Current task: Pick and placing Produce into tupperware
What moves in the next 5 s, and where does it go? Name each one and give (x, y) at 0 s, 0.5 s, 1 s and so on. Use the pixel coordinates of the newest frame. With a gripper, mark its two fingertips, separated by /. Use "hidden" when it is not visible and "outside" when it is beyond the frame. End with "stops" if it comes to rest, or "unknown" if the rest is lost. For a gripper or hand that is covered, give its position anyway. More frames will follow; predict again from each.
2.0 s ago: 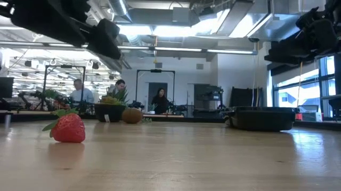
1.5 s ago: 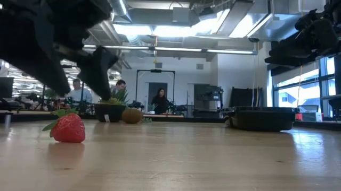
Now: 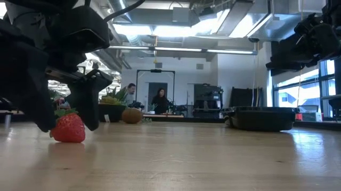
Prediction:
red strawberry: (67, 127) (68, 127) (72, 127) (67, 126) (125, 90) (183, 54) (225, 62) (241, 86) hidden hidden hidden
robot's left gripper: (95, 128)/(55, 129) (94, 139)/(54, 142) (91, 140)/(62, 143) (86, 135)/(64, 136) (130, 116)/(122, 116) (199, 52)/(200, 50) (231, 60)/(234, 59) (243, 90)/(247, 90) (240, 100)/(244, 99) (210, 80)/(211, 80) (145, 65)/(143, 63)

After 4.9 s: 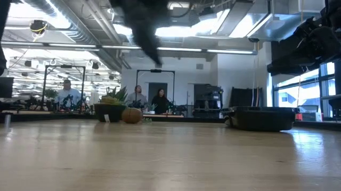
robot's left gripper: (159, 65)/(157, 63) (94, 82)/(90, 79) (85, 93)/(72, 87) (50, 90)/(31, 75) (1, 85)/outside outside outside outside outside outside (63, 110)/(63, 109)

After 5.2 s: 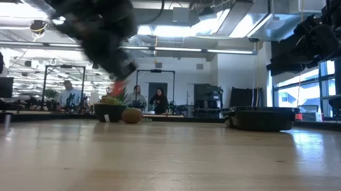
red strawberry: (118, 88) (189, 34) (226, 55) (238, 88) hidden hidden hidden hidden hidden hidden hidden
robot's left gripper: (124, 80)/(124, 79) (186, 22)/(186, 22) (228, 46)/(228, 46) (241, 83)/(241, 83) (238, 100)/(238, 100) (237, 100)/(239, 100) (222, 74)/(226, 71) (166, 62)/(164, 55) (99, 82)/(84, 74) (29, 93)/outside (11, 64)/outside

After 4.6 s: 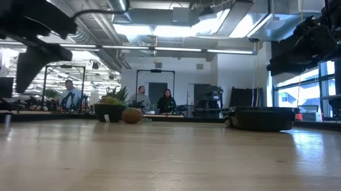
robot's left gripper: (21, 92)/outside (11, 57)/outside outside outside outside outside outside outside outside outside outside

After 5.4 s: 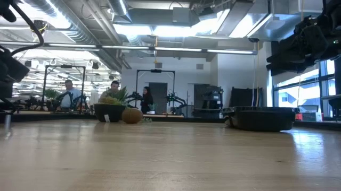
red strawberry: hidden hidden hidden (69, 91) (138, 86) (206, 82) (241, 96) hidden hidden hidden hidden
robot's left gripper: outside outside outside (96, 88)/(96, 76) (178, 42)/(180, 36) (221, 71)/(224, 68) (240, 102)/(245, 100) (234, 102)/(240, 101) (237, 100)/(245, 99) (221, 82)/(228, 80) (171, 65)/(167, 56)
robot's right gripper: (266, 62)/(266, 68) (266, 62)/(266, 68) (266, 62)/(266, 68) (266, 62)/(266, 68) (266, 62)/(266, 68) (267, 63)/(267, 70) (268, 68)/(268, 74) (268, 68)/(268, 74) (269, 70)/(269, 76) stops

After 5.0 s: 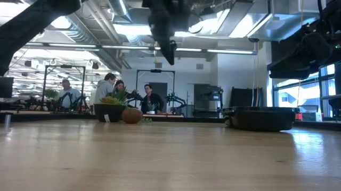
robot's left gripper: (171, 65)/(167, 56) (158, 58)/(155, 50) (141, 59)/(138, 51) (134, 88)/(130, 86) (140, 96)/(135, 96) (135, 107)/(132, 110) (135, 111)/(132, 115) (133, 117)/(130, 122) stops

